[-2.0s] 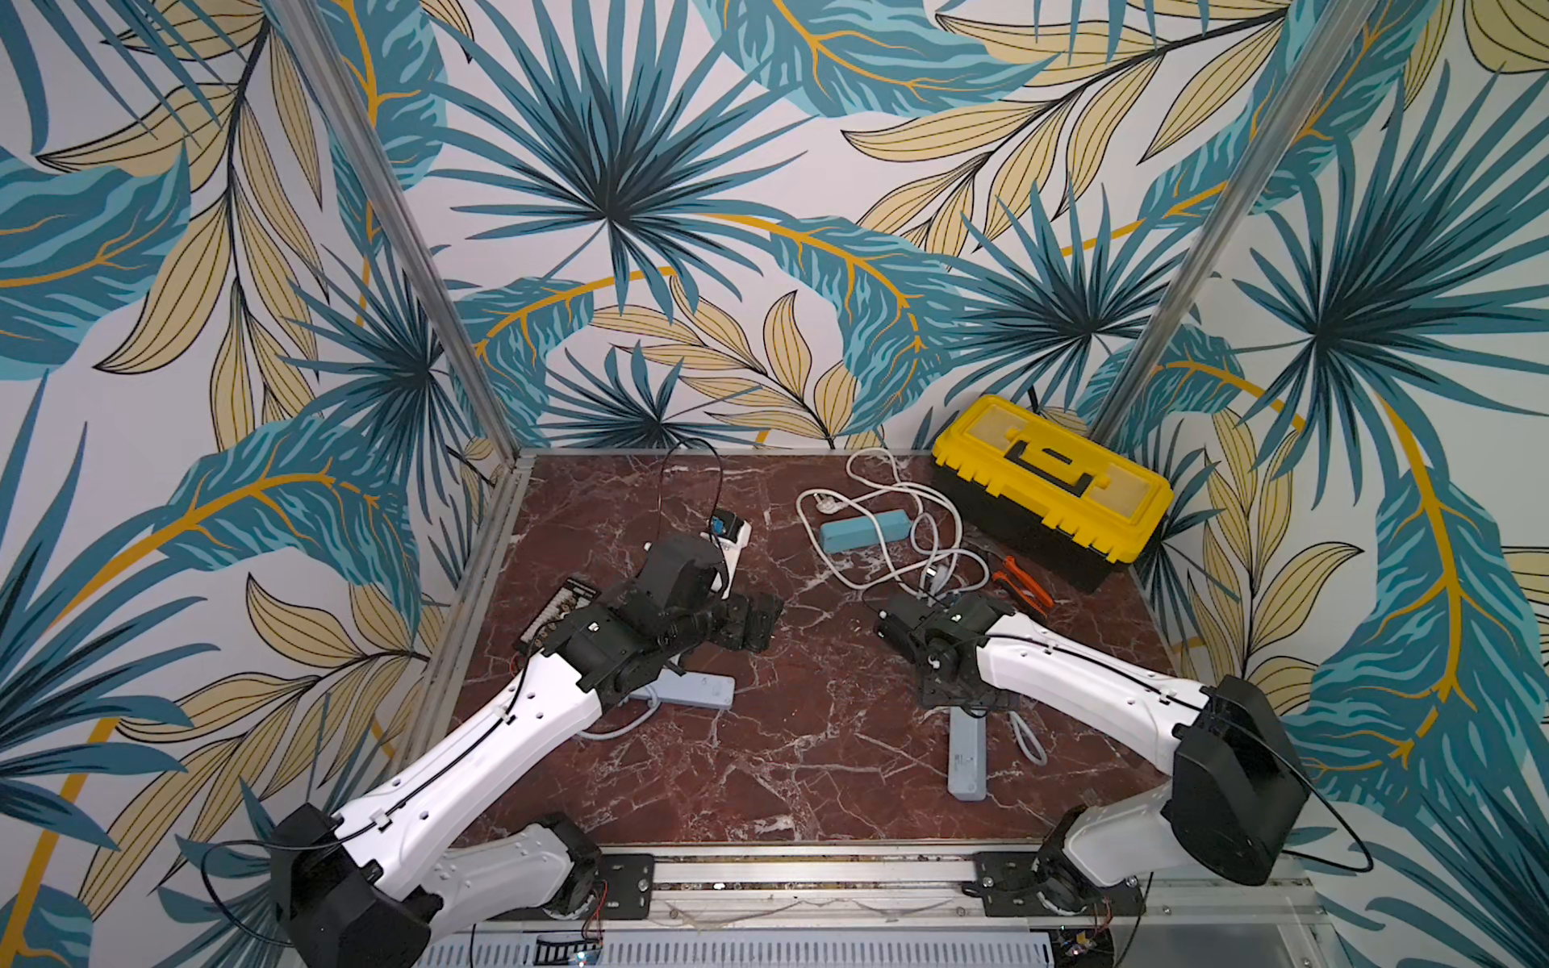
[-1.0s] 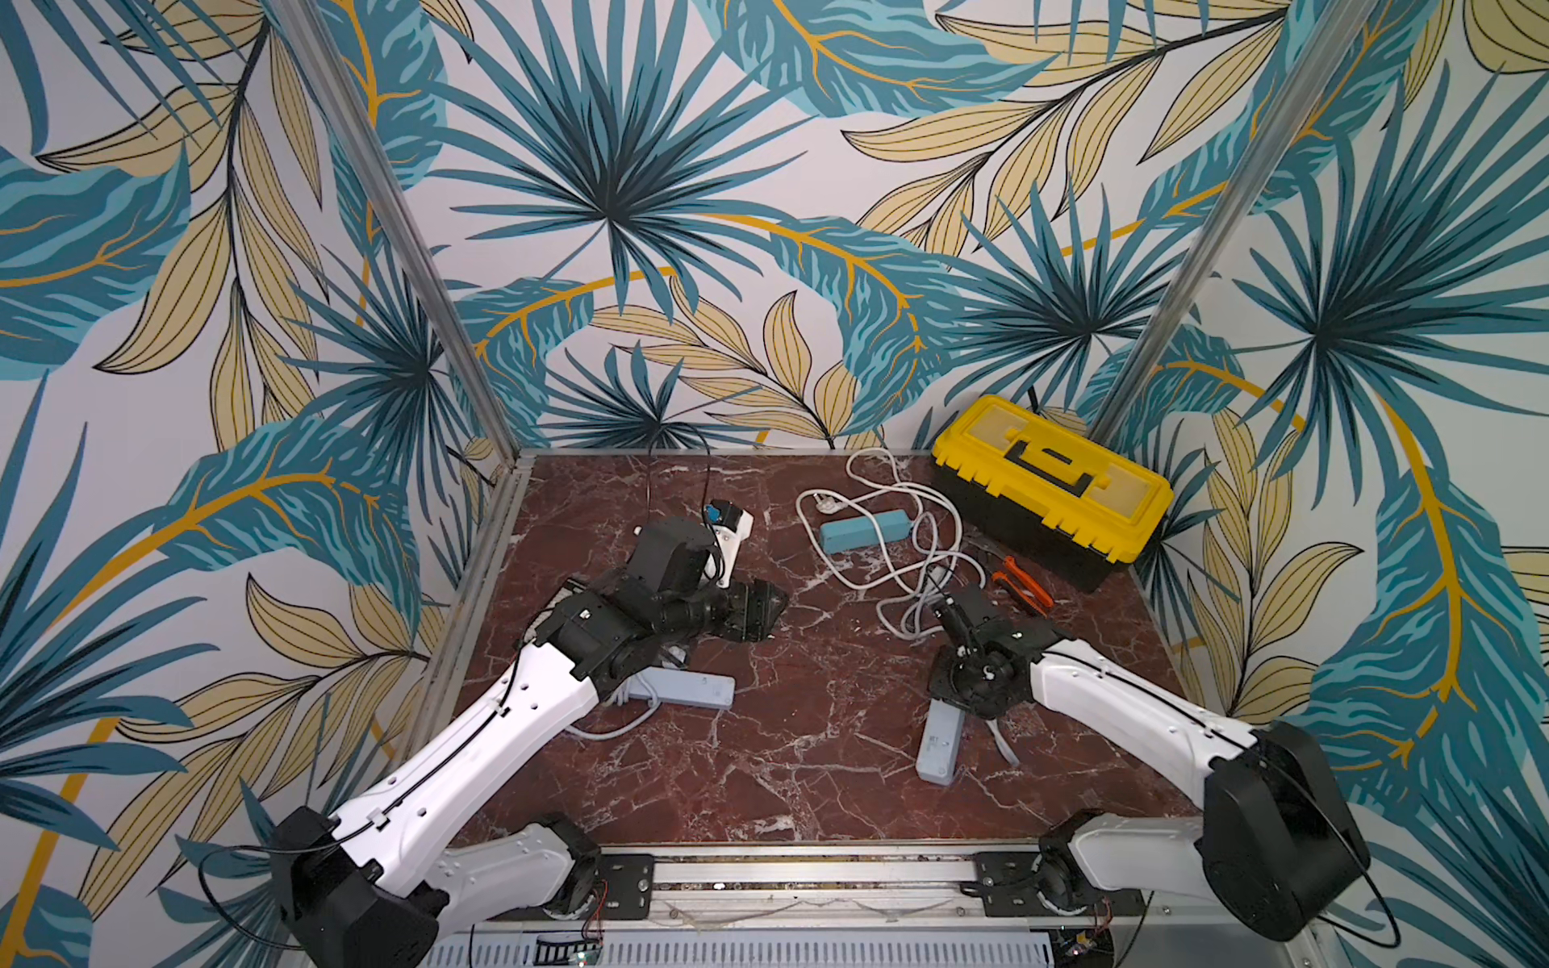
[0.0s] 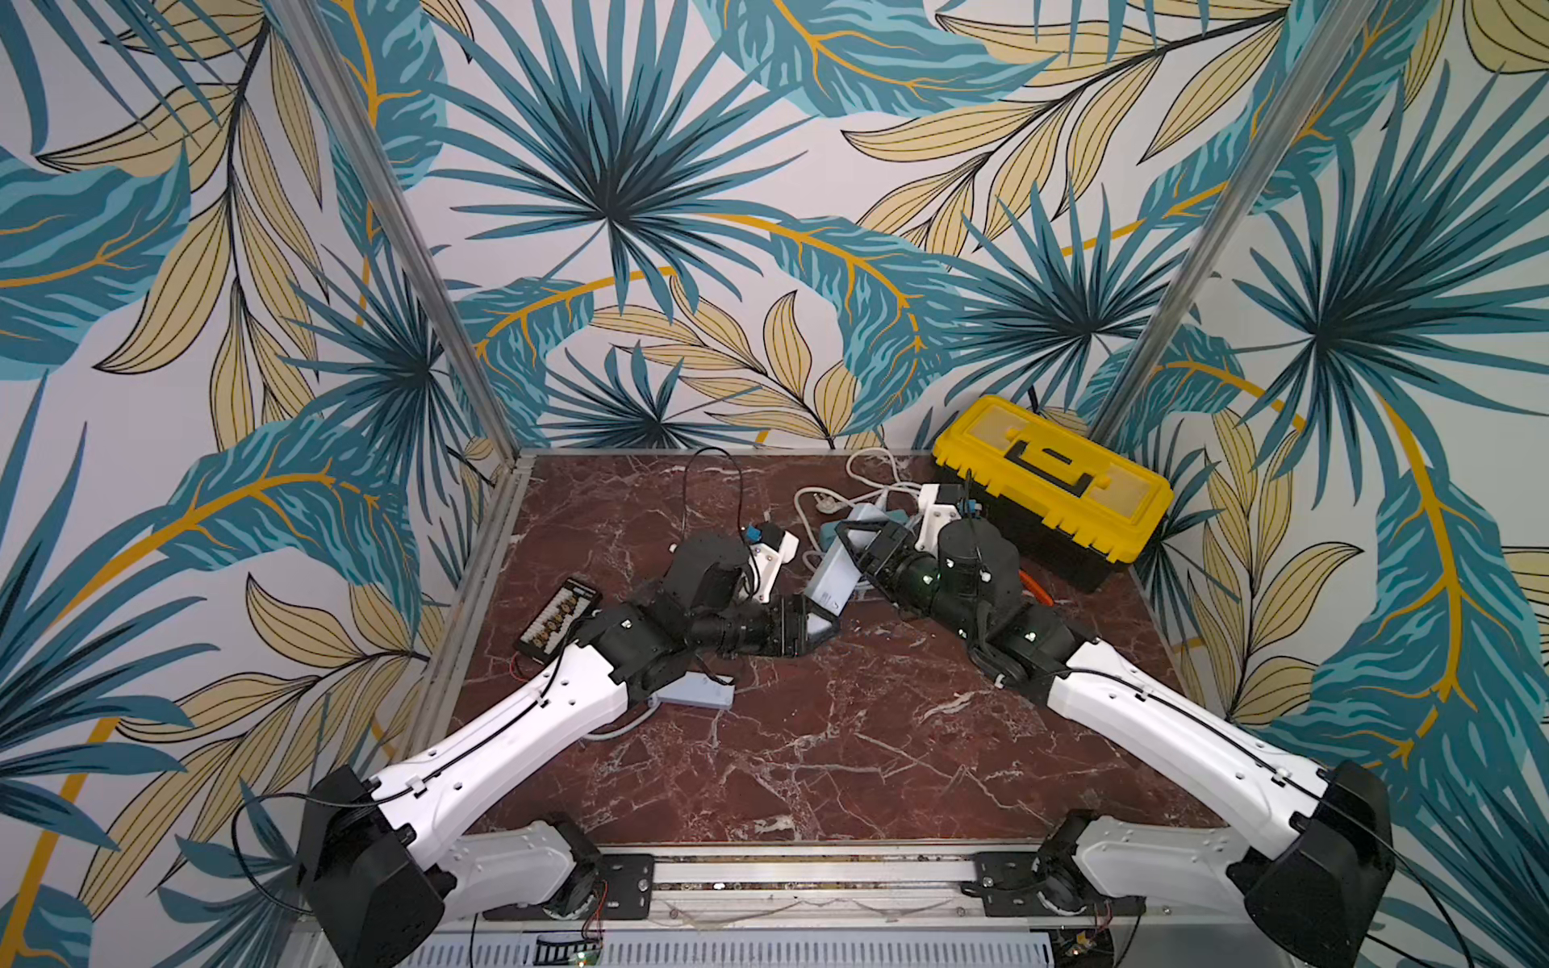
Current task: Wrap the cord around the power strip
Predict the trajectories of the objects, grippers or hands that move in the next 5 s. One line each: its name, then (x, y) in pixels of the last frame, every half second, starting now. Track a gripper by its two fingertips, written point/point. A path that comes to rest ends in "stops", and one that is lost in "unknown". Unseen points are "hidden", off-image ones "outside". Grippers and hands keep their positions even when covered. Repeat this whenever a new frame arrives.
light blue-grey power strip: (835, 583) (828, 579) (829, 557) (827, 475) (826, 476) (740, 474) (770, 509) (814, 560) (842, 577) (841, 548) (813, 504)
grey cord with plug: (905, 571) (901, 566) (894, 551) (878, 515) (887, 513) (850, 517) (851, 547) (872, 560) (889, 560) (880, 550) (854, 533)
robot's left gripper: (815, 626)/(840, 625) (809, 612)/(837, 613) (819, 599)/(832, 600) (812, 523)/(826, 529) (823, 532)/(836, 539) (730, 517)/(741, 517) (737, 523)/(750, 528) (781, 597)/(789, 611) (812, 609)/(816, 625) (809, 579)/(815, 594) (787, 545)/(798, 555)
robot's right gripper: (840, 527)/(855, 543) (833, 528)/(848, 544) (837, 516)/(860, 537) (898, 558)/(938, 556) (864, 495)/(907, 484) (874, 522)/(876, 521) (858, 591)/(859, 589) (887, 543)/(887, 540) (854, 513)/(862, 486) (836, 544)/(860, 518) (855, 572)/(865, 567)

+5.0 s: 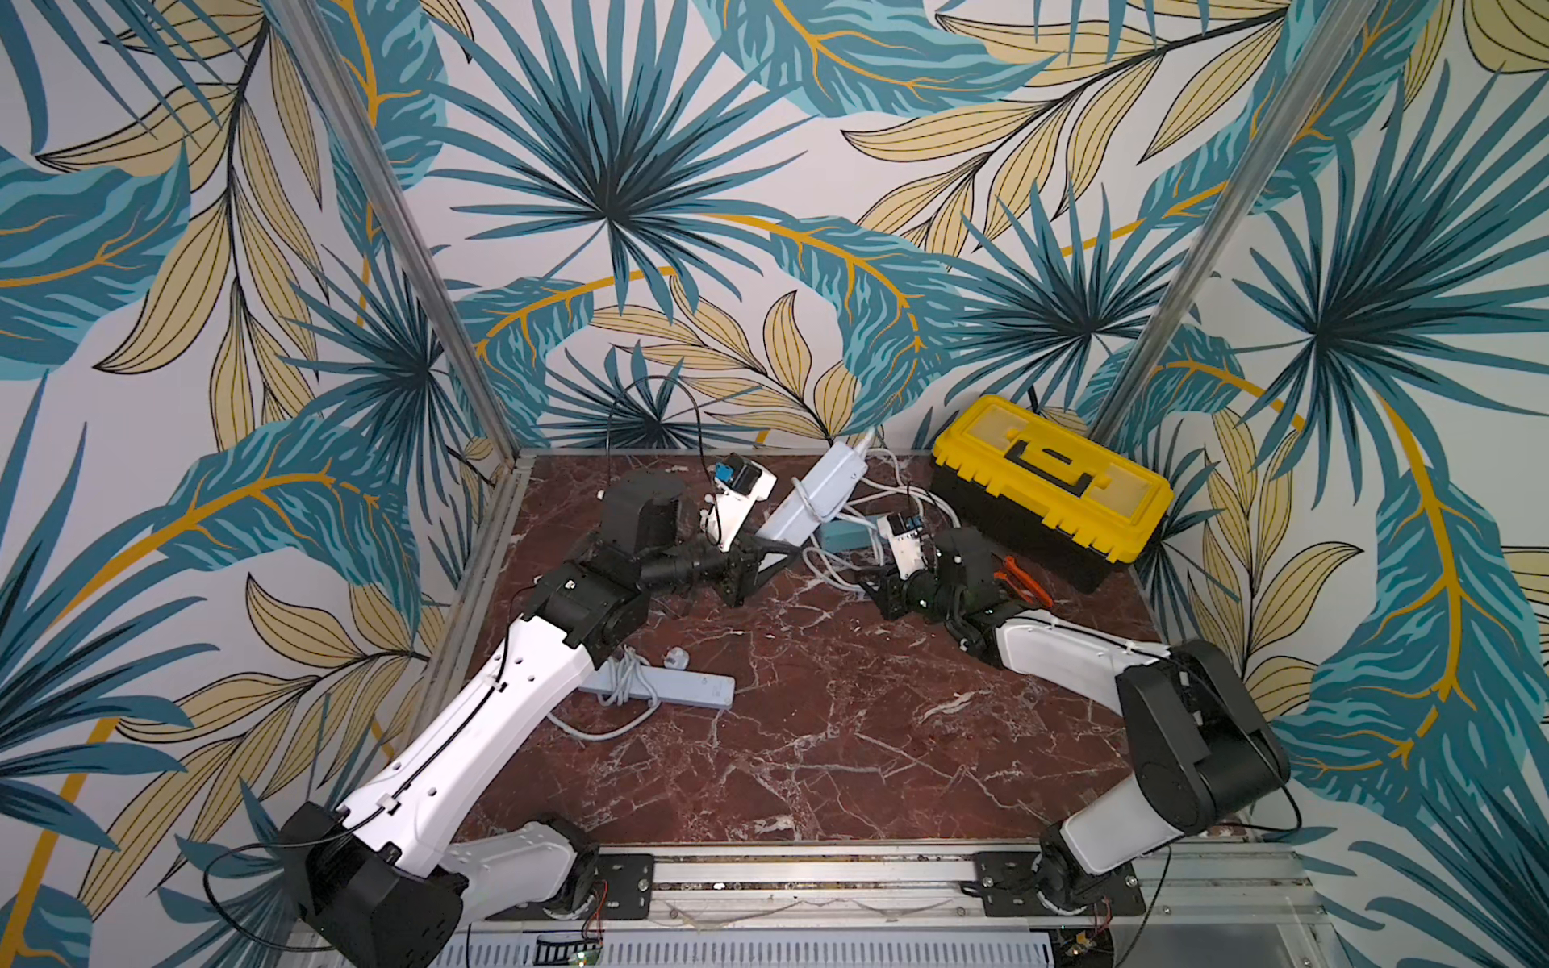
light blue-grey power strip: (811, 501) (743, 491) (821, 595) (859, 595) (861, 545) (849, 503) (833, 537) (816, 572) (848, 590) (865, 556) (876, 508)
grey cord with plug: (852, 532) (828, 547) (876, 571) (888, 571) (874, 564) (857, 549) (873, 571) (888, 593) (894, 587) (895, 577) (893, 554)
robot's left gripper: (784, 541)/(795, 551) (719, 529)/(733, 535) (787, 616)/(794, 631) (825, 632)/(828, 650) (830, 579)/(837, 597) (805, 523)/(817, 534) (697, 488)/(712, 494) (755, 574)/(766, 585) (833, 644)/(837, 660) (835, 604)/(841, 620) (844, 550)/(854, 564)
robot's right gripper: (857, 575)/(864, 571) (871, 590)/(872, 588) (872, 502)/(872, 499) (826, 492)/(838, 469) (816, 504)/(840, 485) (795, 498)/(799, 497) (860, 559)/(862, 557) (884, 511)/(886, 508) (842, 495)/(847, 486) (830, 512)/(853, 490) (825, 500)/(858, 488)

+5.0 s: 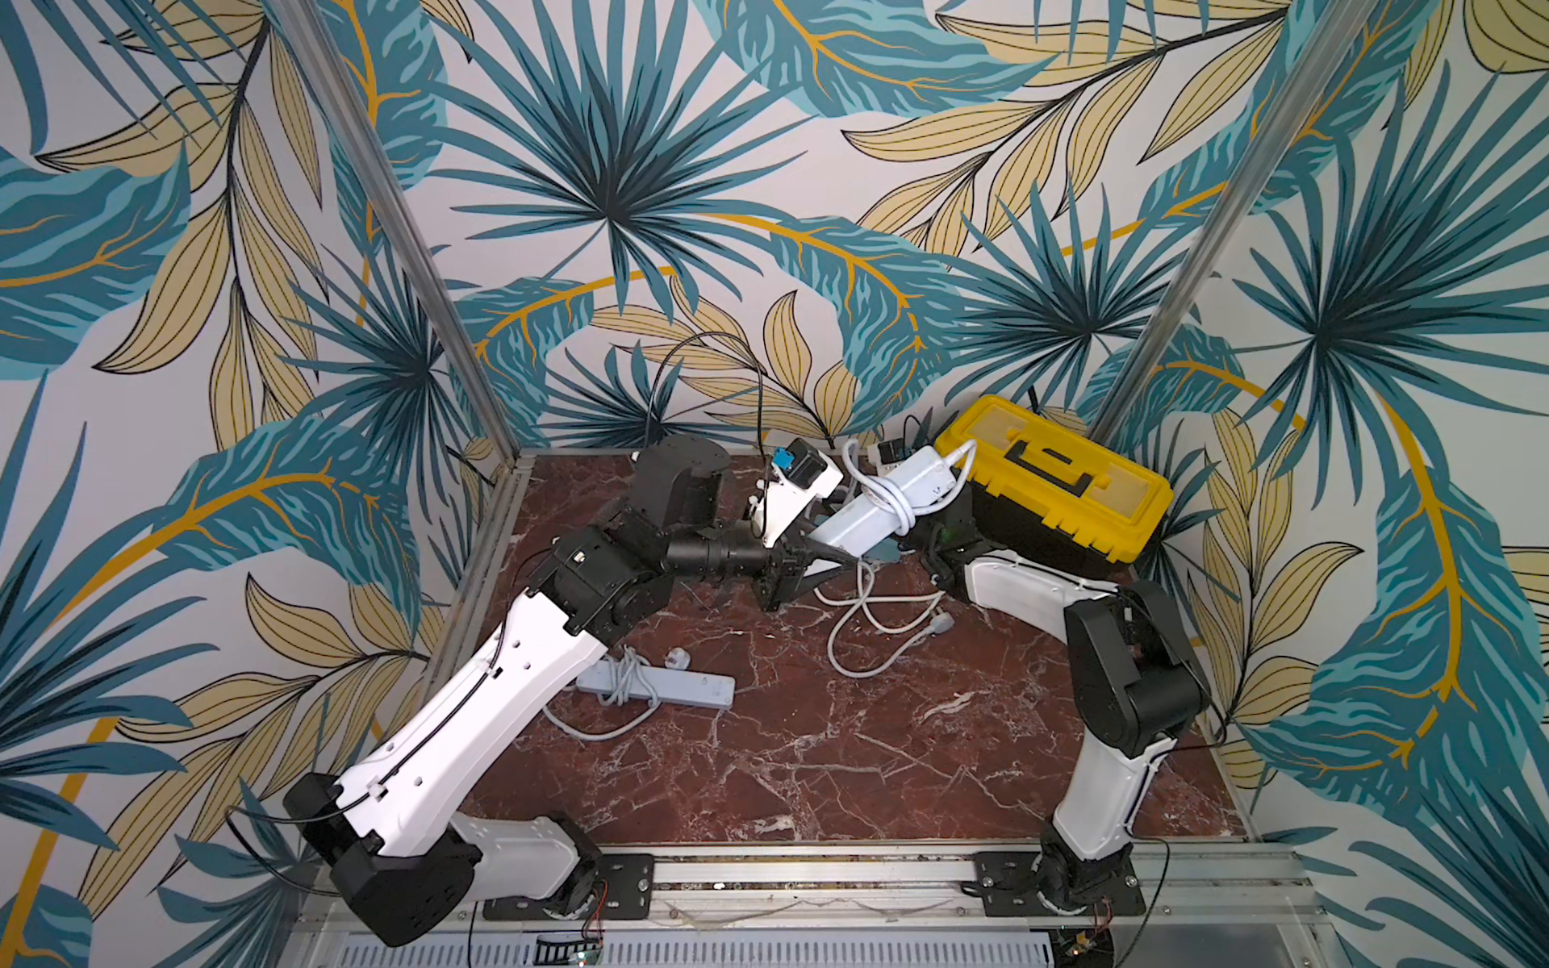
light blue-grey power strip: (876, 508) (873, 493) (869, 479) (804, 456) (731, 453) (813, 557) (854, 598) (818, 519) (804, 490) (823, 536) (842, 582)
grey cord with plug: (893, 554) (888, 549) (883, 542) (868, 541) (849, 559) (869, 549) (900, 576) (870, 531) (860, 515) (880, 546) (900, 576)
robot's left gripper: (844, 550)/(854, 564) (836, 527)/(848, 539) (838, 524)/(850, 534) (759, 470)/(773, 476) (708, 496)/(723, 501) (778, 583)/(788, 594) (824, 619)/(829, 634) (832, 573)/(839, 587) (754, 505)/(768, 510) (753, 526)/(767, 533) (812, 609)/(820, 620)
robot's right gripper: (825, 500)/(858, 488) (830, 532)/(864, 524) (789, 541)/(818, 528) (816, 558)/(818, 557) (875, 554)/(878, 551) (867, 454)/(869, 451) (837, 491)/(838, 488) (830, 514)/(849, 499) (840, 560)/(841, 558) (836, 596)/(836, 594) (865, 505)/(866, 502)

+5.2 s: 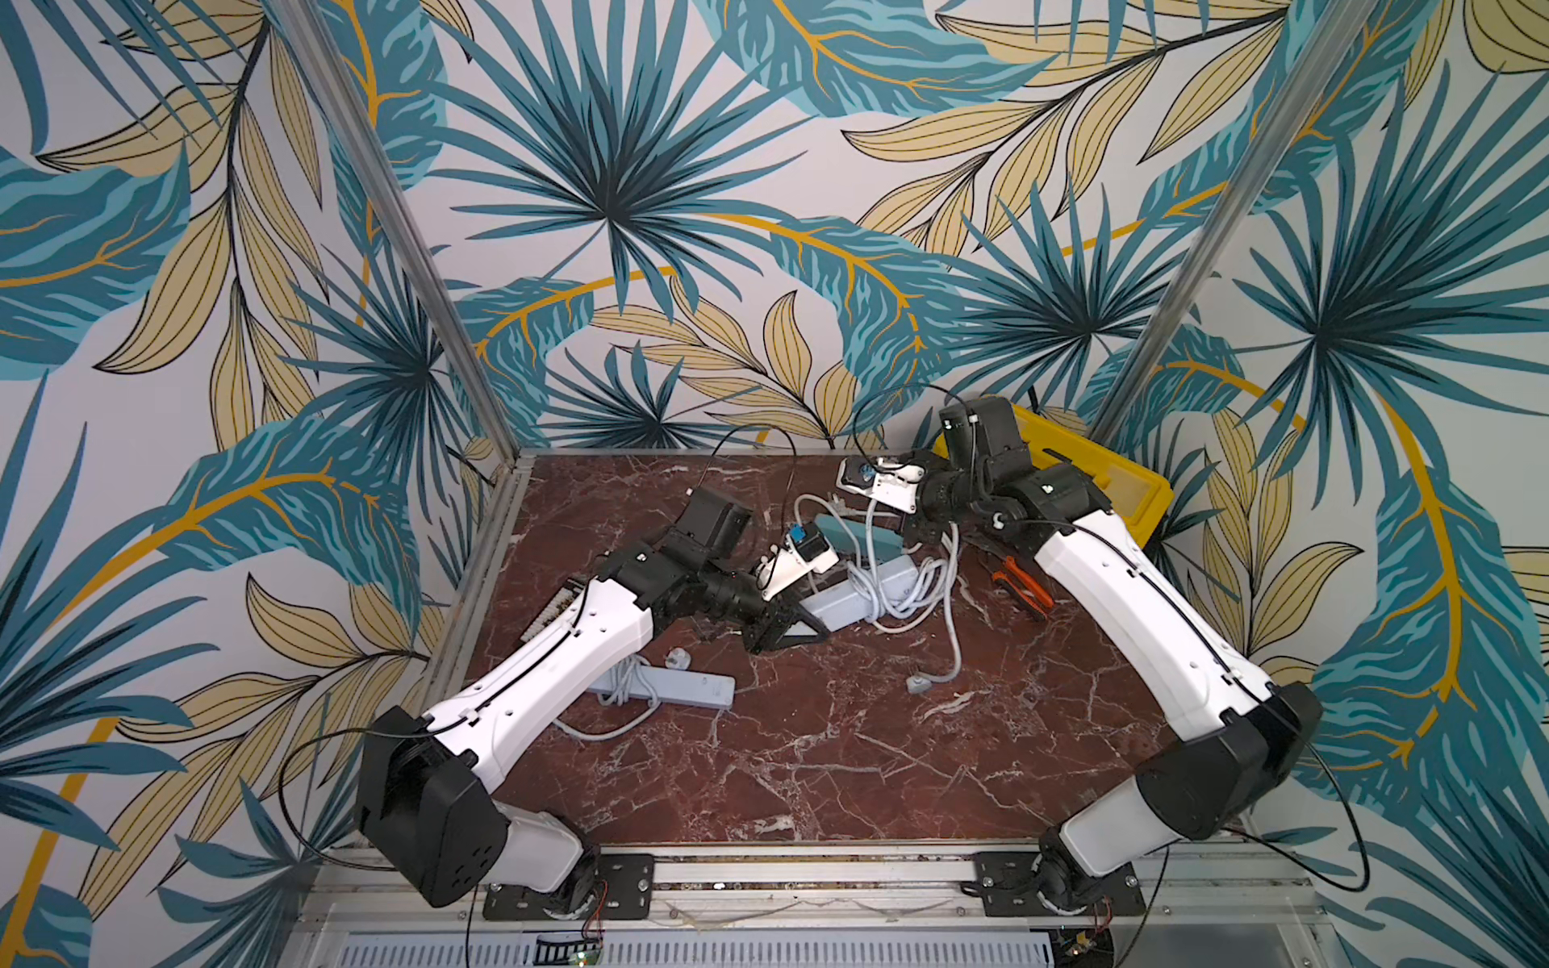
light blue-grey power strip: (849, 600) (865, 595) (860, 550) (846, 502) (836, 475) (821, 454) (777, 472) (831, 542) (874, 586) (871, 532) (843, 482)
grey cord with plug: (908, 588) (920, 584) (913, 543) (900, 495) (885, 477) (866, 474) (828, 506) (882, 549) (925, 574) (918, 536) (887, 506)
robot's left gripper: (824, 626)/(829, 639) (841, 622)/(843, 637) (832, 570)/(840, 582) (828, 541)/(837, 550) (813, 518)/(824, 525) (809, 491)/(821, 496) (752, 510)/(766, 517) (831, 633)/(837, 645) (843, 610)/(847, 624) (841, 571)/(848, 583) (816, 515)/(828, 523)
robot's right gripper: (872, 499)/(873, 495) (865, 517)/(886, 487) (869, 538)/(903, 511) (884, 544)/(922, 522) (898, 570)/(930, 554) (872, 575)/(873, 574) (886, 568)/(887, 567) (871, 481)/(872, 479) (870, 536)/(888, 503) (875, 551)/(903, 526) (897, 548)/(898, 547)

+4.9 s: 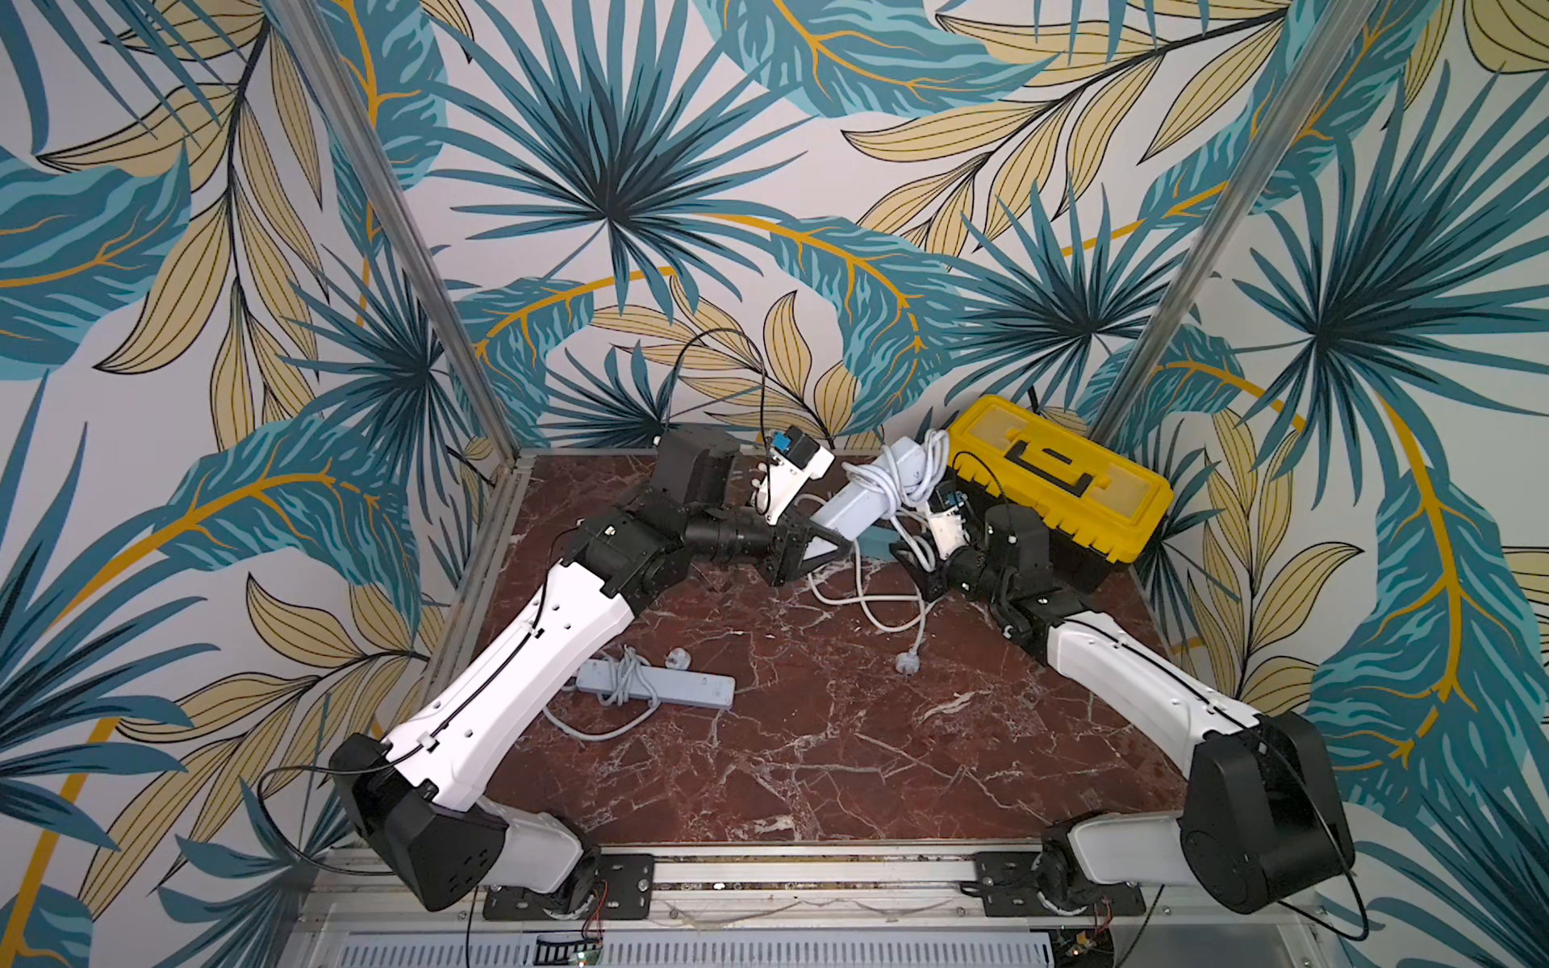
light blue-grey power strip: (864, 496) (802, 478) (811, 545) (850, 582) (856, 534) (847, 479) (840, 415) (839, 390) (794, 409) (807, 511) (858, 587)
grey cord with plug: (905, 513) (853, 506) (861, 544) (899, 567) (902, 537) (884, 484) (863, 420) (868, 395) (826, 426) (852, 523) (903, 569)
robot's left gripper: (834, 536)/(845, 545) (756, 486)/(771, 491) (783, 577)/(793, 588) (819, 620)/(822, 634) (835, 564)/(840, 576) (824, 526)/(834, 535) (826, 464)/(836, 472) (838, 447)/(848, 456) (767, 440)/(780, 443) (767, 541)/(778, 552) (831, 613)/(833, 628)
robot's right gripper: (892, 546)/(900, 541) (874, 581)/(876, 579) (869, 505)/(869, 501) (860, 508)/(868, 476) (862, 545)/(884, 514) (868, 568)/(896, 536) (878, 575)/(907, 548) (840, 522)/(872, 501) (838, 556)/(839, 554) (894, 519)/(895, 516) (864, 485)/(865, 482)

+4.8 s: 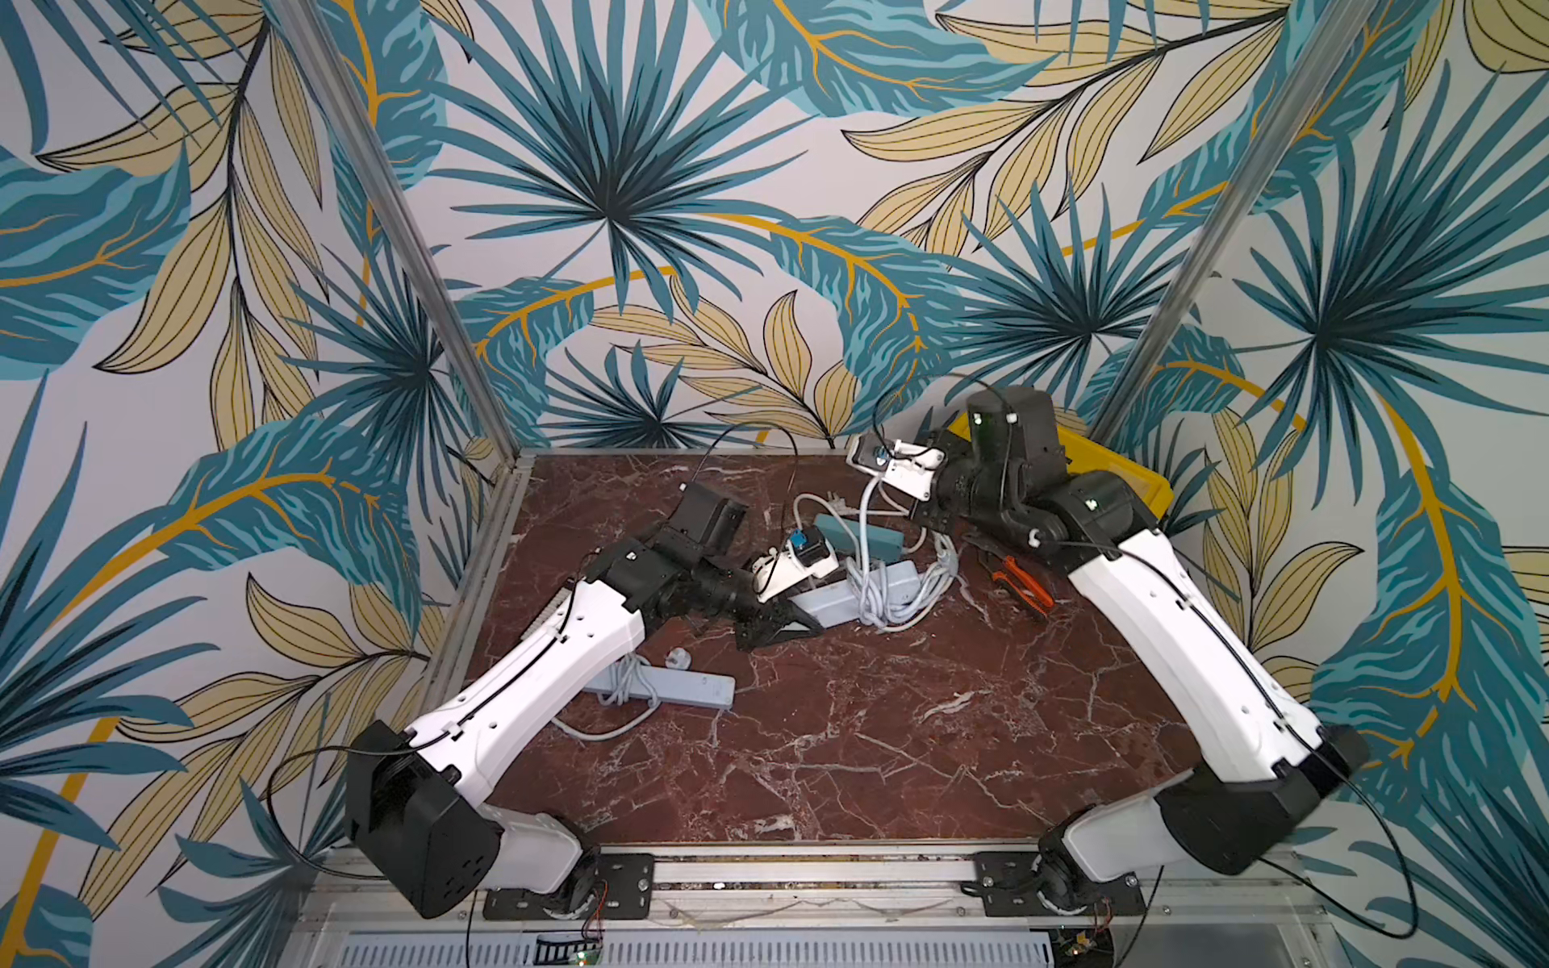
light blue-grey power strip: (852, 598) (867, 571) (832, 532) (797, 493) (774, 485) (840, 605) (845, 600) (853, 590) (843, 587) (827, 597) (816, 615)
grey cord with plug: (895, 578) (915, 554) (879, 531) (844, 508) (820, 504) (882, 584) (893, 588) (901, 574) (883, 570) (857, 578) (840, 593)
robot's left gripper: (817, 616)/(821, 631) (837, 595)/(841, 611) (843, 543)/(849, 558) (778, 483)/(791, 489) (741, 517)/(755, 526) (813, 627)/(819, 642) (816, 619)/(820, 632) (828, 607)/(834, 616) (830, 600)/(839, 606) (812, 626)/(823, 629) (792, 659)/(804, 660)
robot's right gripper: (882, 472)/(883, 469) (834, 526)/(844, 509) (837, 526)/(845, 519) (857, 571)/(868, 564) (881, 584)/(890, 571) (868, 507)/(872, 491) (853, 572)/(856, 560) (839, 563)/(845, 558) (850, 595)/(857, 597) (863, 611)/(871, 616) (859, 612)/(883, 635)

